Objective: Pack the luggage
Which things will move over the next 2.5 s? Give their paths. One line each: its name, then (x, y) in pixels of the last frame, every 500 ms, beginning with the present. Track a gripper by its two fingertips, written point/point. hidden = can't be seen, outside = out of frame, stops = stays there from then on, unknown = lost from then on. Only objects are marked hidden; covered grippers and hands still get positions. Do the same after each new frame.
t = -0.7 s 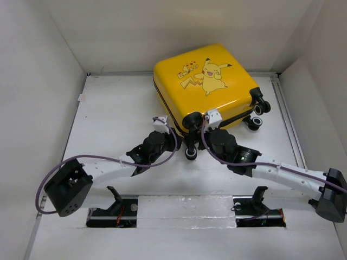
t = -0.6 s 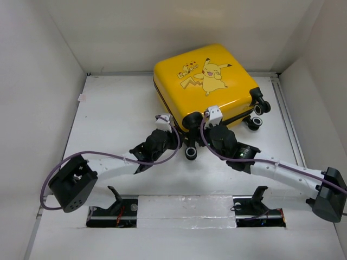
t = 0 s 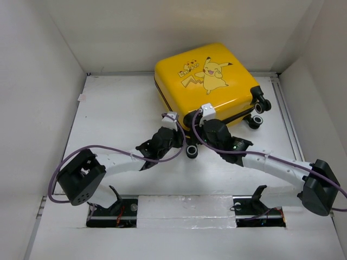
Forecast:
yellow Pikachu suitcase: (207, 90) (207, 90) (207, 90) (204, 91) (190, 102) (176, 112)
robot's left gripper: (183, 133)/(184, 134) (173, 126)/(174, 126) (170, 122)/(171, 121) (139, 119)/(152, 108) (128, 123)/(139, 116) (120, 124)/(132, 118)
robot's right gripper: (189, 131)/(198, 128) (190, 132)/(199, 129) (186, 132)/(195, 129) (183, 134)/(192, 130) (164, 150)/(173, 143) (152, 169)/(165, 150)

